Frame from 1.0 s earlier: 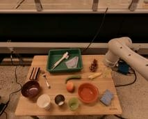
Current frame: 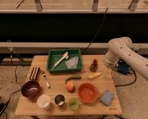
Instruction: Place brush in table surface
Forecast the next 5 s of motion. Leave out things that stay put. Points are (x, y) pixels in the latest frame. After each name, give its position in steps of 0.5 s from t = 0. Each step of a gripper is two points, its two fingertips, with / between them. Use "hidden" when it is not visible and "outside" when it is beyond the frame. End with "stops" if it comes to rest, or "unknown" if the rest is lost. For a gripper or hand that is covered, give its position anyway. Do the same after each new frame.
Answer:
robot's right gripper: (103, 78)/(101, 64) (103, 78)/(101, 64) (103, 78)/(101, 64) (103, 78)/(101, 64) (94, 78)/(91, 64) (80, 72)/(75, 60) (70, 67)/(63, 56) (70, 67)/(63, 56) (70, 65)/(64, 54) (69, 62)/(63, 53) (67, 63)/(60, 54)

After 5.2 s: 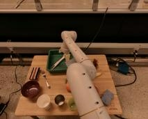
white dish brush: (61, 60) (61, 60) (61, 60) (61, 60) (61, 60) (61, 60) (59, 60) (57, 61) (55, 65) (52, 72) (50, 76)
robot's right gripper: (67, 63)/(60, 54) (65, 64)/(59, 56) (63, 66)/(56, 57) (62, 66)/(56, 57) (61, 64)/(58, 60) (61, 61)/(61, 61) (62, 58)/(62, 57) (59, 60)/(58, 59) (55, 66)/(55, 66) (52, 73)/(51, 73) (52, 82)/(47, 77)

